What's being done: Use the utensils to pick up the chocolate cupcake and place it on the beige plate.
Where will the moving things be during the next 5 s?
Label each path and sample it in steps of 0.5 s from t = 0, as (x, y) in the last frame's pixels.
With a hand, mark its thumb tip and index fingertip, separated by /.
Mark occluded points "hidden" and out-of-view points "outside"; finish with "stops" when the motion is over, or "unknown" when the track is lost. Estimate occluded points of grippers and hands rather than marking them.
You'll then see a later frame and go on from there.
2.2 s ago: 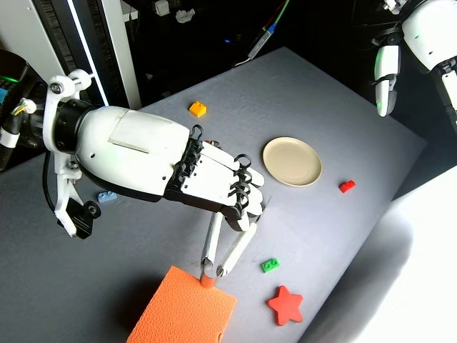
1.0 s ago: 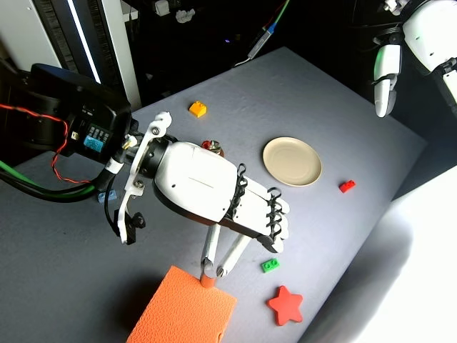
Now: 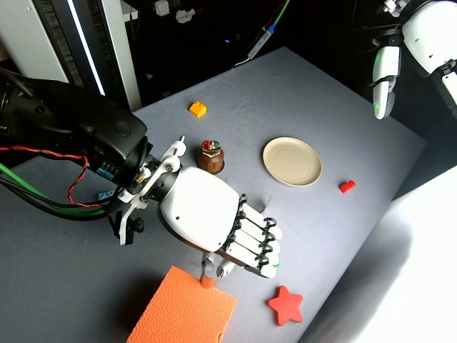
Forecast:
left robot hand: (226, 227)/(278, 234) (219, 229)/(272, 238) (216, 228)/(270, 237) (218, 220)/(273, 228) (215, 222)/(269, 231) (211, 224)/(265, 234) (211, 226)/(264, 236) (212, 227)/(264, 237) (213, 227)/(264, 237) (213, 228)/(262, 239) (213, 228)/(255, 237)

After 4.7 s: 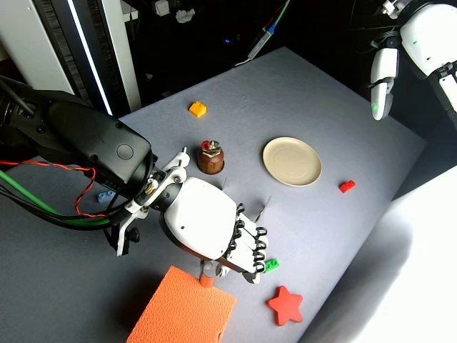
white and metal tongs: (228, 235) (226, 234) (223, 233) (221, 233) (218, 234) (219, 230) (210, 213) (197, 193) (184, 173) (183, 165) (184, 160)
orange textured box: (181, 316) (179, 314) (175, 314) (171, 313) stops
left robot hand: (213, 229)/(261, 239) (213, 228)/(252, 236) (213, 227)/(245, 233) (213, 226)/(239, 230) (211, 227)/(235, 231) (214, 222)/(237, 227) (205, 203)/(228, 211) (193, 182)/(216, 192) (182, 161)/(203, 174) (180, 153)/(202, 166) (182, 149)/(204, 160)

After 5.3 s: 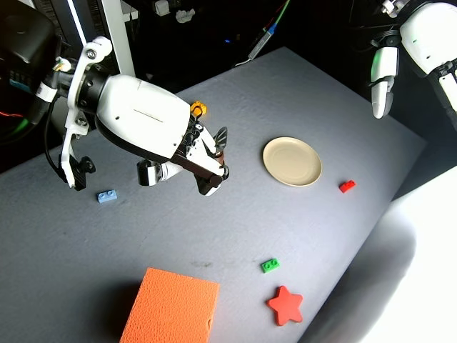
white and metal tongs: (185, 157) (189, 160) (193, 159) (194, 163) (193, 171) (193, 169) (193, 165) (206, 159) (244, 157) (273, 158) (289, 160)
chocolate cupcake: (211, 157) (211, 157) (211, 157) (211, 157) (211, 157) (211, 157) (214, 159) (229, 156) (263, 152) hidden hidden
left robot hand: (183, 146)/(205, 157) (186, 149)/(206, 160) (189, 149)/(208, 160) (190, 153)/(207, 164) (189, 161)/(204, 172) (189, 159)/(204, 171) (191, 157)/(202, 165) (204, 152)/(215, 160) (240, 150)/(254, 157) (269, 153)/(285, 158) (284, 155)/(302, 159)

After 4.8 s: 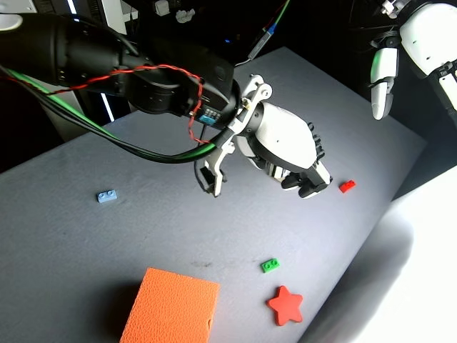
white and metal tongs: (288, 159) (289, 161) (292, 159) (293, 160) (293, 160) (292, 162) (292, 163) (293, 162) (293, 160) (300, 154) (288, 145)
left robot hand: (284, 154)/(301, 158) (285, 156)/(303, 160) (287, 154)/(309, 156) (287, 156)/(311, 159) (286, 156)/(313, 159) (284, 157)/(315, 162) (283, 159)/(316, 163) (283, 158)/(317, 162) (282, 156)/(317, 159) (290, 149)/(326, 153) (278, 140)/(314, 145)

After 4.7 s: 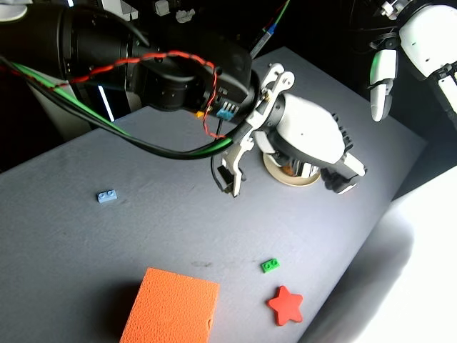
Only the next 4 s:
white and metal tongs: (306, 150) (277, 142) (248, 134) (215, 156) (211, 175) (214, 179) stops
left robot hand: (296, 144)/(333, 149) (267, 137)/(301, 143) (239, 129)/(269, 136) (205, 152)/(232, 158) (200, 170)/(227, 174) (201, 174)/(235, 176) (199, 173)/(251, 169) (200, 170)/(255, 170) (202, 168)/(256, 173)

